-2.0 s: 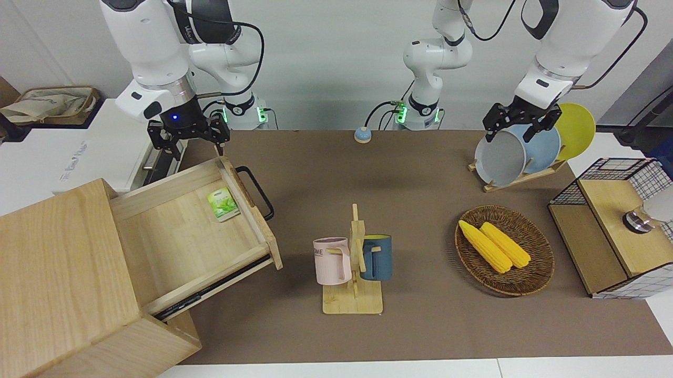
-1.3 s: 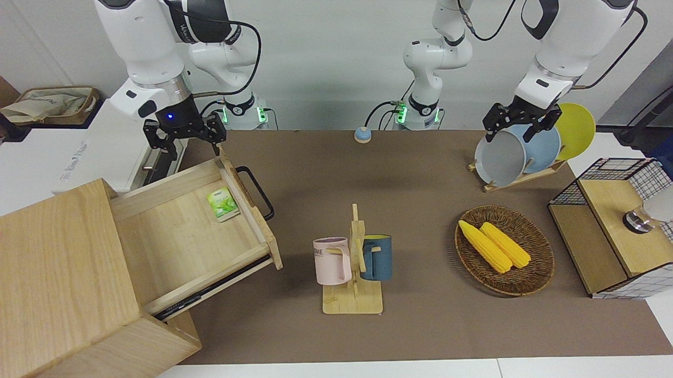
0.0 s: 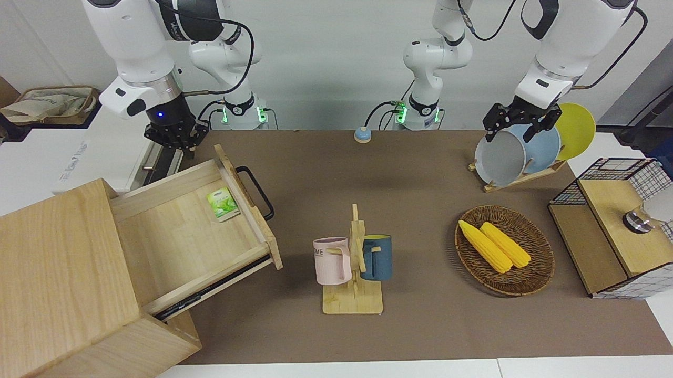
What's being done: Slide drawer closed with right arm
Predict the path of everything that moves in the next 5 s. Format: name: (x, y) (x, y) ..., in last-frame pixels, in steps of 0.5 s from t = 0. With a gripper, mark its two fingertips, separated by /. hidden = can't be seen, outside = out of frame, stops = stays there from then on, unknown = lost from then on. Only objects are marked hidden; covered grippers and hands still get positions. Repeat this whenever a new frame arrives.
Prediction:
wooden drawer with black handle: (195, 234) (195, 234) (195, 234) (195, 234) (195, 234) (195, 234) (195, 234) (195, 234) (195, 234) (194, 235) (181, 241)
small green box: (222, 204) (222, 204) (222, 204) (222, 204) (222, 204) (222, 204) (222, 204) (222, 204) (222, 204) (221, 204) (210, 210)
robot's right gripper: (191, 156)/(191, 156) (202, 143)/(203, 143) (223, 138)/(224, 138) (261, 132)/(261, 132) (290, 136)/(290, 136) (309, 165)/(309, 165) (310, 177)/(311, 177) (297, 190)/(297, 190) (285, 200)/(286, 200) (275, 205)/(275, 205) (257, 210)/(257, 210)

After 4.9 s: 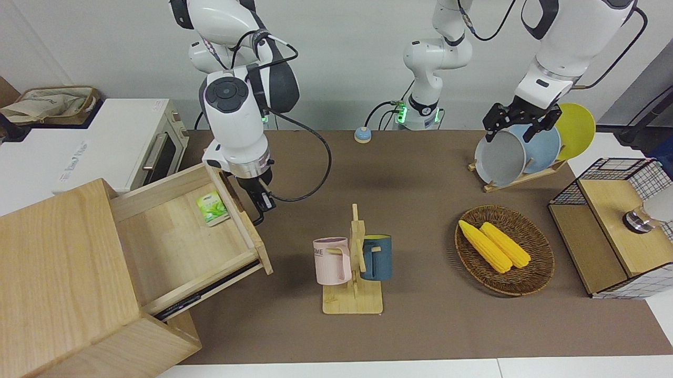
wooden drawer with black handle: (184, 239) (163, 249) (141, 260) (121, 270) (104, 278) (94, 283) (84, 288) stops
small green box: (212, 209) (192, 218) (169, 228) (149, 237) (132, 245) hidden hidden hidden hidden hidden hidden
robot's right gripper: (261, 209)/(261, 209) (237, 216)/(237, 216) (219, 222)/(219, 222) (209, 229)/(209, 229) (187, 238)/(188, 238) (173, 243)/(173, 243) (173, 243)/(173, 243) (173, 243)/(174, 243) (189, 241)/(189, 241) (232, 210)/(232, 210) (228, 178)/(229, 178)

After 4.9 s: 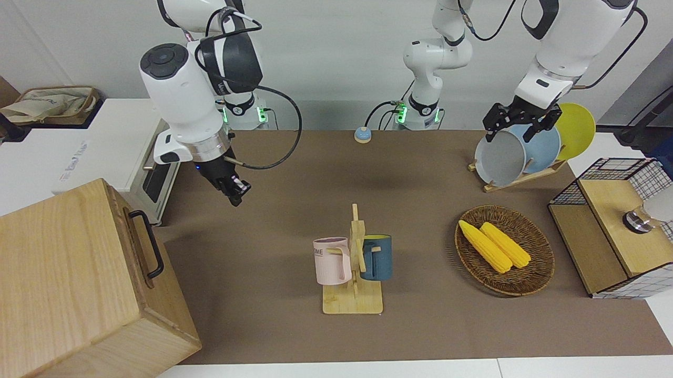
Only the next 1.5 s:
robot's right gripper: (233, 180)/(233, 181) (219, 171)/(220, 171) (204, 170)/(226, 172) (193, 164)/(230, 164)

